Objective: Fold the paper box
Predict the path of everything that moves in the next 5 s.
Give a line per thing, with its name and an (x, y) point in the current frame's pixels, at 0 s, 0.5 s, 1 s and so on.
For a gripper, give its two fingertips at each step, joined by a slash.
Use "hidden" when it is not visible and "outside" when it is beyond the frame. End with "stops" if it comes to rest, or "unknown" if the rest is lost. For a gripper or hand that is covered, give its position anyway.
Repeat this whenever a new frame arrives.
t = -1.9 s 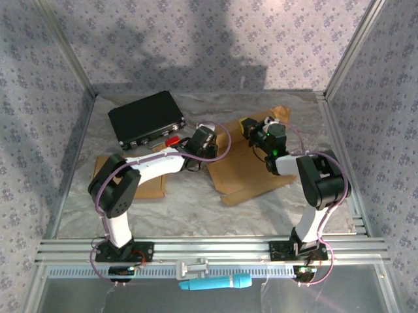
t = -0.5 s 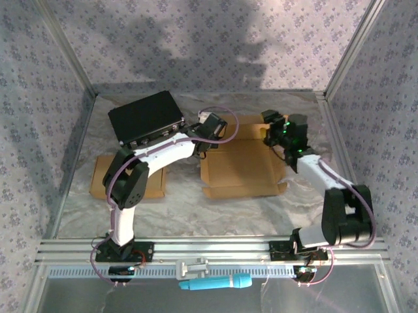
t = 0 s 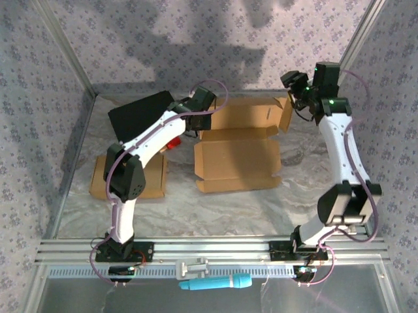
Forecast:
brown folding cardboard box: (240, 142) (239, 151) (241, 138) (243, 133) (243, 130) (243, 128) (239, 115) stops
robot's left gripper: (199, 123)/(200, 123) (199, 129)/(200, 129) (198, 121)/(198, 121) (195, 118)/(196, 118) (196, 117)/(197, 117) (195, 115)/(196, 115) (196, 107)/(197, 107) stops
robot's right gripper: (283, 80)/(288, 93) (271, 100)/(278, 112) (281, 105)/(288, 117) (275, 116)/(283, 125) (269, 110)/(275, 114) (268, 104)/(276, 108) (302, 49)/(307, 55) (270, 59)/(274, 62) (267, 64)/(272, 66) (263, 71)/(269, 72) (254, 75)/(263, 75)

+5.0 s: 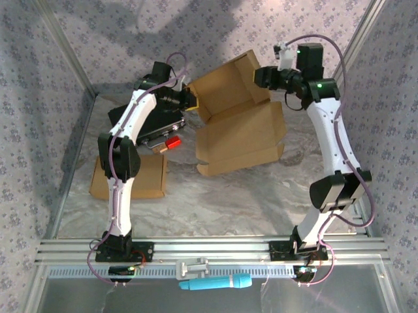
brown folding cardboard box: (236, 115) (241, 121) (246, 126) (243, 143) (236, 161) (233, 159) (232, 159) (232, 159) (235, 158) (246, 147) (252, 140)
robot's left gripper: (197, 107)/(198, 106) (200, 112)/(201, 112) (204, 116)/(205, 115) (203, 123)/(204, 123) (200, 144)/(201, 144) (200, 141)/(201, 141) (200, 141)/(201, 141) (198, 141)/(203, 141) (203, 130)/(213, 128) (181, 117)/(190, 114) (186, 152)/(192, 150)
robot's right gripper: (255, 75)/(263, 74) (259, 84)/(270, 82) (275, 87)/(276, 86) (274, 106)/(275, 106) (269, 135)/(269, 134) (268, 138)/(268, 137) (267, 138)/(268, 138) (268, 142)/(268, 142) (272, 148)/(272, 148) (285, 160)/(285, 160) (282, 168)/(283, 168)

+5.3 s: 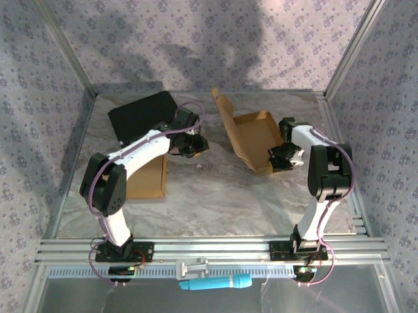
brown folding cardboard box: (251, 138) (242, 140) (246, 140) (248, 140) (248, 140) (246, 142) (242, 145) (236, 140) (230, 136) (230, 136) (234, 136)
robot's left gripper: (200, 152)/(206, 149) (208, 140)/(214, 137) (211, 132)/(216, 128) (213, 126)/(219, 122) (213, 128)/(219, 124) (211, 126)/(216, 123) (184, 132)/(191, 129) (176, 137)/(185, 137) (181, 139)/(191, 144) (189, 128)/(195, 132) (194, 131)/(195, 131)
robot's right gripper: (272, 171)/(272, 171) (257, 168)/(260, 176) (258, 130)/(266, 143) (226, 115)/(240, 117) (216, 118)/(227, 118) (225, 116)/(226, 116) (237, 108)/(237, 108) (236, 106)/(236, 106) (237, 107)/(237, 107) (238, 107)/(238, 107) (237, 94)/(243, 106)

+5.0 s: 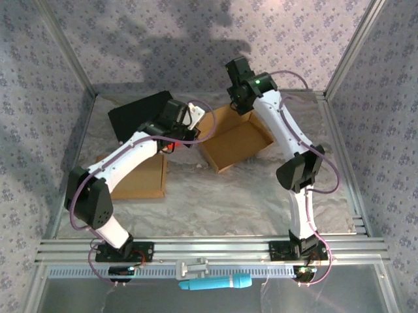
brown folding cardboard box: (234, 136) (231, 135) (228, 134) (227, 133) (226, 133) (225, 132) (224, 131) (223, 132) (222, 135) (221, 140) (226, 134)
robot's left gripper: (195, 131)/(195, 131) (189, 136)/(189, 136) (187, 136)/(187, 137) (184, 134)/(185, 135) (184, 133)/(184, 133) (182, 133)/(182, 133) (180, 129)/(180, 129) (180, 129)/(180, 129) (181, 127)/(182, 127) (191, 120)/(191, 120) (199, 115)/(199, 115)
robot's right gripper: (237, 95)/(243, 107) (280, 103)/(294, 110) (261, 122)/(274, 117) (251, 106)/(260, 101) (246, 98)/(253, 93) (242, 96)/(245, 93) (243, 99)/(246, 97) (244, 101)/(247, 99) (247, 105)/(247, 105) (255, 115)/(255, 115) (261, 109)/(261, 109)

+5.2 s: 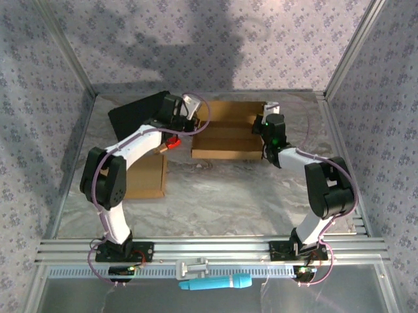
brown folding cardboard box: (228, 131) (231, 133) (238, 141) (239, 144) (240, 145) (241, 146) (239, 148) stops
robot's left gripper: (198, 121)/(198, 121) (200, 130)/(200, 130) (203, 134)/(203, 134) (203, 140)/(203, 140) (204, 142)/(204, 142) (204, 142)/(204, 142) (195, 142)/(207, 150) (172, 141)/(188, 145) (177, 147)/(190, 141) (191, 151)/(203, 144) (197, 157)/(207, 151)
robot's right gripper: (260, 115)/(261, 115) (256, 121)/(263, 121) (265, 127)/(279, 133) (266, 123)/(274, 138) (255, 123)/(257, 138) (254, 125)/(254, 133) (252, 128)/(252, 128) (252, 135)/(252, 135) (253, 144)/(253, 144) (253, 149)/(253, 150) (253, 154)/(253, 156)

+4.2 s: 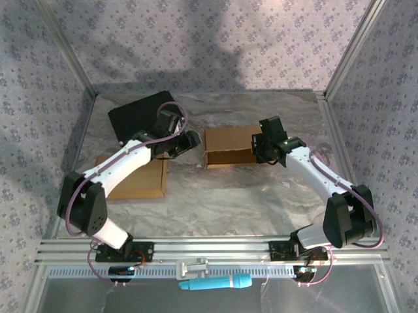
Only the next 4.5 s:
robot's left gripper: (186, 149)/(198, 142) (193, 152)/(204, 145) (200, 158)/(208, 154) (199, 159)/(206, 156) (199, 160)/(206, 157) (197, 157)/(206, 154) (193, 146)/(202, 142) (192, 136)/(201, 134) (199, 130)/(208, 129) (205, 139)/(213, 138)
robot's right gripper: (253, 147)/(253, 148) (253, 152)/(253, 152) (254, 155)/(256, 163) (278, 131)/(288, 142) (266, 143)/(278, 147) (266, 147)/(273, 150) (267, 145)/(278, 151) (267, 141)/(277, 148) (266, 148)/(276, 156) (266, 153)/(276, 162)

